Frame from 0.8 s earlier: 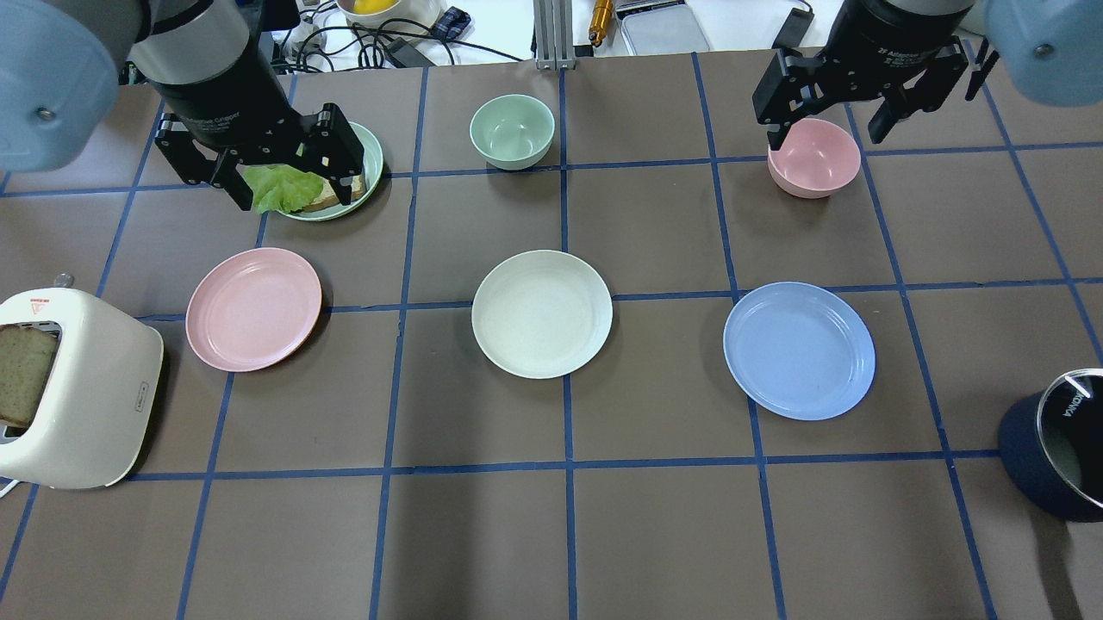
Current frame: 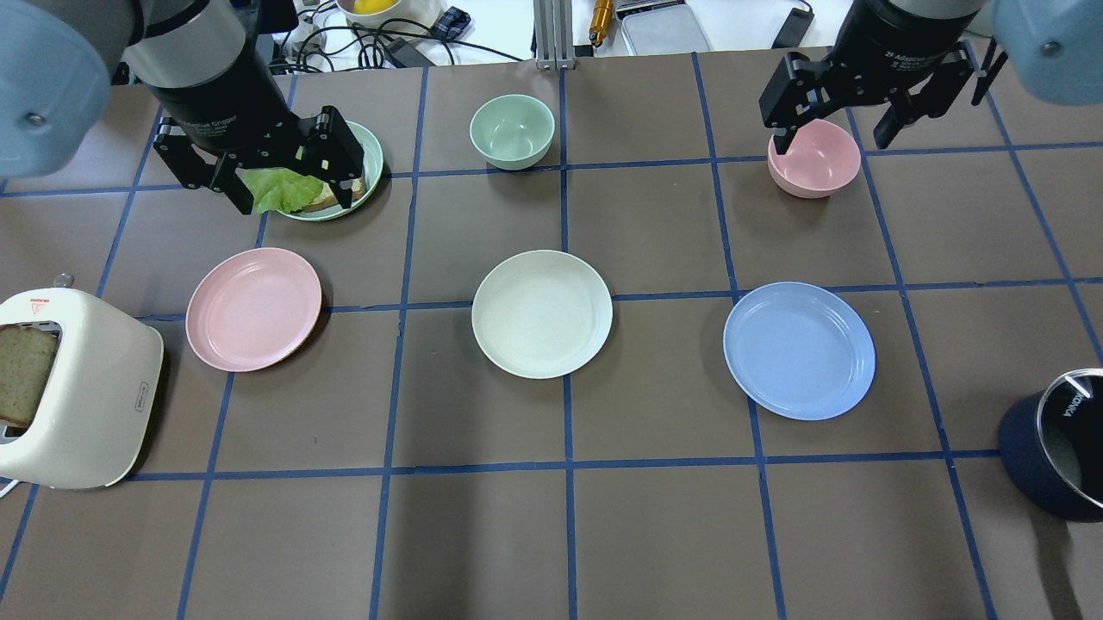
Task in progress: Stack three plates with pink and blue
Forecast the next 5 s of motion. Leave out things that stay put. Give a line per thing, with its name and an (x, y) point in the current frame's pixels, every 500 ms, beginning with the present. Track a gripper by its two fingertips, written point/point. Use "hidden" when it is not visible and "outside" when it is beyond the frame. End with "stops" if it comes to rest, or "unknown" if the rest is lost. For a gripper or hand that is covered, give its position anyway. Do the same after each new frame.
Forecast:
pink plate: (253, 308) (253, 308) (253, 308) (253, 307) (253, 302) (261, 294) (323, 266) (425, 253) (504, 277) (536, 298) (539, 310)
blue plate: (798, 350) (798, 350) (798, 350) (798, 350) (798, 350) (795, 351) (792, 348) (798, 336) (805, 317) (811, 290) (808, 274)
robot's left gripper: (255, 208)/(345, 202) (258, 219)/(344, 212) (266, 240)/(338, 235) (274, 273)/(333, 271) (304, 290)/(335, 289) (322, 285)/(327, 285) (374, 248)/(378, 248) (485, 224)/(489, 224) (586, 270)/(589, 270) (591, 278)/(603, 279) (507, 231)/(565, 229)
robot's right gripper: (781, 146)/(873, 143) (778, 147)/(870, 144) (815, 196)/(900, 198) (848, 275)/(913, 282) (833, 324)/(883, 330) (835, 346)/(867, 350) (848, 353)/(854, 353) (860, 337)/(866, 338) (873, 312)/(877, 312) (881, 290)/(885, 291) (873, 270)/(877, 271)

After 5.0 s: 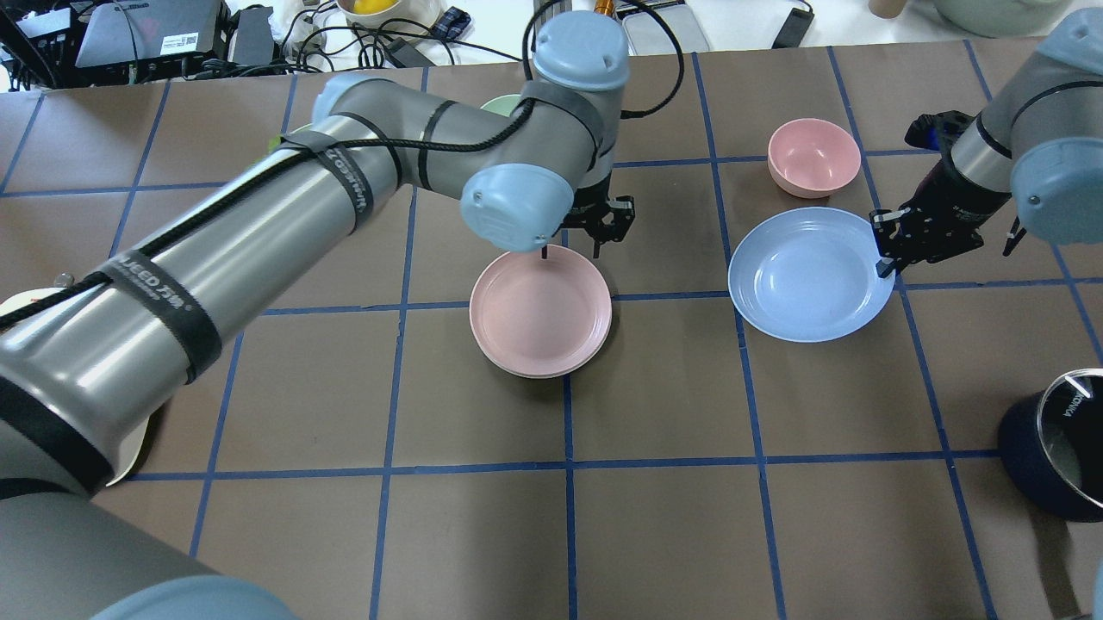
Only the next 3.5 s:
blue plate: (810, 274) (733, 275) (656, 277) (555, 281) (541, 301) stops
robot's left gripper: (511, 233)/(568, 231) (358, 186)/(435, 179) (289, 195)/(376, 186) (272, 218)/(363, 207) (252, 211)/(347, 202) (242, 215)/(338, 206) (248, 217)/(343, 207) (253, 216)/(347, 204)
robot's right gripper: (875, 270)/(879, 271) (785, 278)/(790, 279) (678, 285)/(682, 286) (611, 294)/(615, 295) (612, 282)/(631, 290) (685, 208)/(751, 223) (742, 169)/(824, 178) (773, 161)/(863, 156)

